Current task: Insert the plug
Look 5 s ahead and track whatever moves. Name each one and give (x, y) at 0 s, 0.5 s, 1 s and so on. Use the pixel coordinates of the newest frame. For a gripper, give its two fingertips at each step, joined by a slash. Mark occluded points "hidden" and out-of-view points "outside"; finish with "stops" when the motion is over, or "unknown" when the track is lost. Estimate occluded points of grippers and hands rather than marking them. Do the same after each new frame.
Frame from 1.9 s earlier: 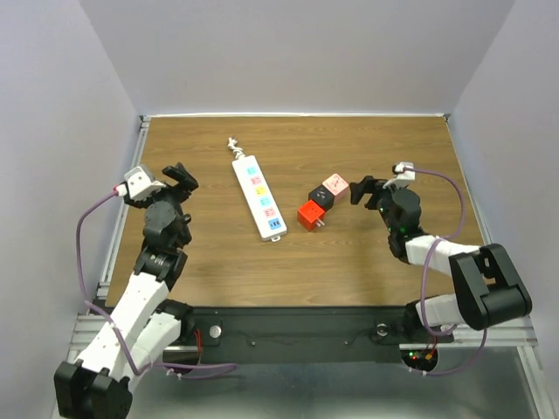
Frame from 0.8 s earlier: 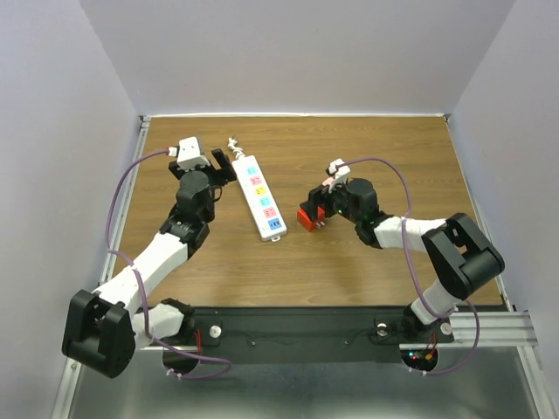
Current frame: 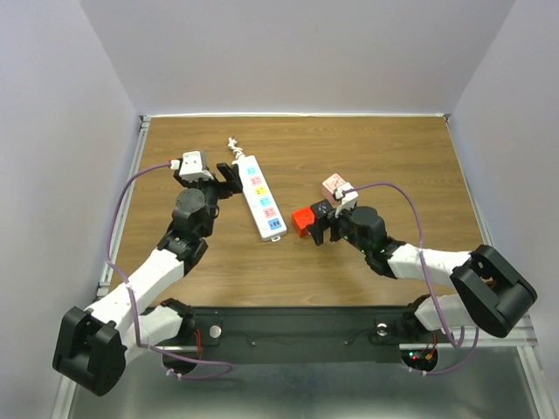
black cube plug: (322, 212) (323, 212) (324, 211) (325, 211) (326, 214) (319, 222) (320, 219) (320, 221) stops
red cube plug: (304, 221) (304, 221) (303, 221) (303, 222) (301, 223) (294, 226) (296, 226) (296, 226) (296, 226) hidden hidden
robot's left gripper: (209, 168)/(236, 164) (212, 169)/(239, 166) (215, 171)/(242, 169) (222, 172)/(249, 172) (235, 174)/(261, 178) (274, 189)/(295, 199) (297, 202)/(317, 213) (304, 202)/(322, 213) (307, 206)/(321, 214) (304, 211)/(319, 221) (310, 213)/(321, 221)
robot's right gripper: (307, 223)/(330, 211) (314, 215)/(340, 207) (318, 214)/(345, 207) (313, 215)/(339, 206) (318, 220)/(335, 211) (309, 231)/(323, 217) (309, 227)/(323, 213) (308, 231)/(322, 218) stops

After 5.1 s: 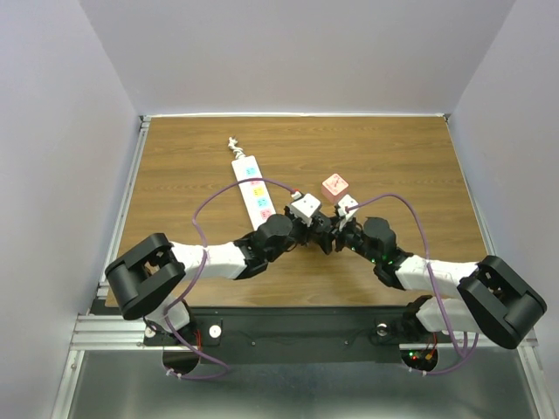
black cube plug: (321, 224) (319, 219) (295, 198) (296, 207) (298, 212) (300, 213) (302, 216) (305, 216) (311, 207) (301, 185) (273, 181)
robot's left gripper: (312, 215)/(319, 220) (315, 215)/(315, 215) (287, 180)/(287, 180) (288, 192)/(288, 192) (284, 199)/(284, 199) (285, 199)/(285, 199) (289, 201)/(289, 201) (293, 204)/(293, 204) (281, 194)/(292, 204) (238, 184)/(261, 186) (221, 186)/(245, 184)
robot's right gripper: (308, 235)/(321, 221) (306, 232)/(319, 218) (309, 220)/(330, 199) (307, 234)/(322, 204) (307, 237)/(320, 205) (298, 245)/(308, 215) (300, 239)/(312, 207) (301, 230)/(309, 207) (307, 220)/(318, 199) (289, 183)/(303, 166) (261, 184)/(275, 172)

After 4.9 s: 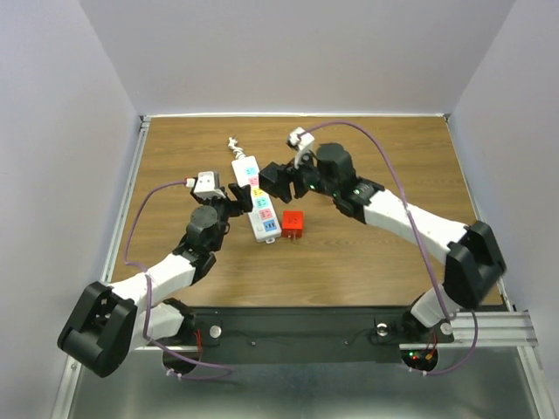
white power strip: (257, 199) (257, 199) (257, 199) (257, 199) (268, 201) (280, 205) stops
black cube plug: (274, 179) (270, 189) (275, 199) (279, 203) (282, 208) (287, 217) (291, 210) (294, 214) (297, 217) stops
red cube plug: (293, 223) (293, 223) (293, 223) (293, 225) (301, 224) (310, 223) (313, 223) (315, 223) stops
robot's left gripper: (223, 187)/(248, 185) (216, 183)/(239, 181) (227, 181)/(249, 180) (233, 183)/(254, 181) (242, 186)/(263, 185) (266, 197)/(286, 199) (256, 193)/(278, 198) (241, 192)/(263, 196) stops
robot's right gripper: (267, 187)/(281, 175) (263, 195)/(276, 186) (269, 204)/(282, 195) (273, 208)/(286, 199) (273, 204)/(287, 196) (282, 220)/(297, 212) (285, 216)/(302, 208) (284, 219)/(301, 211) (288, 223)/(305, 215) stops

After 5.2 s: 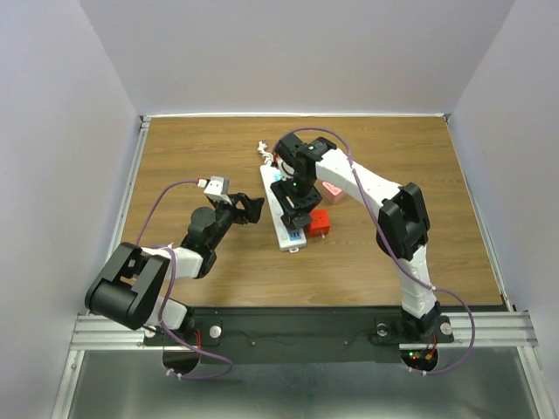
robot's right gripper: (287, 223)/(303, 215) (286, 221)/(303, 213) (287, 217)/(305, 211) (289, 215)/(307, 209) (289, 213)/(307, 208) (287, 212)/(306, 207) (287, 211)/(305, 207) (284, 213)/(302, 207) (284, 217)/(302, 211) (282, 217)/(300, 211) (284, 221)/(304, 214)

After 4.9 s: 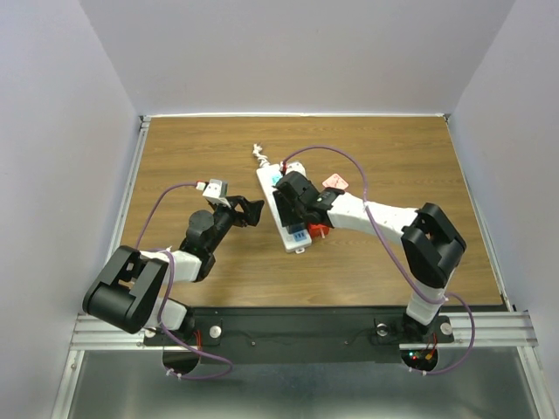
pink cube plug: (335, 188) (335, 188) (335, 188) (335, 188) (332, 188) (322, 185) (318, 185) stops
robot's left gripper: (241, 196)/(263, 200) (240, 196)/(262, 200) (240, 194)/(261, 198) (243, 195)/(266, 201) (237, 191)/(260, 196) (241, 195)/(265, 201) (241, 194)/(266, 200) (284, 165)/(306, 179) (307, 177)/(321, 189) (309, 174)/(321, 186) (317, 177)/(317, 177)
robot's right gripper: (283, 218)/(301, 212) (284, 214)/(308, 204) (316, 212)/(344, 213) (342, 174)/(368, 185) (338, 180)/(361, 190) (323, 178)/(343, 186) (317, 179)/(333, 184) (337, 181)/(355, 186) (355, 187)/(374, 192) (358, 191)/(378, 194) (358, 192)/(378, 195)

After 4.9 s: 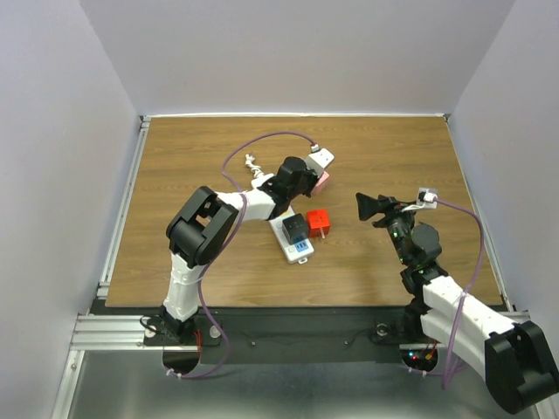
pink cube plug: (317, 182) (310, 185) (306, 183) (313, 176) (316, 187) (317, 194) (320, 195) (320, 197) (322, 201) stops
robot's left gripper: (317, 177)/(317, 177) (317, 178)/(317, 178) (311, 173)/(311, 173) (313, 171)/(313, 171) (317, 180)/(317, 180) (318, 188)/(318, 188) (320, 192)/(320, 192) (320, 194)/(320, 194) (316, 192)/(320, 196) (309, 193)/(324, 206) (318, 192)/(328, 201)
robot's right gripper: (358, 192)/(378, 194) (357, 194)/(378, 196) (348, 201)/(369, 200) (332, 214)/(350, 200) (317, 217)/(335, 196) (311, 207)/(328, 188) (310, 210)/(322, 196) (309, 210)/(320, 196) (312, 216)/(324, 202) stops

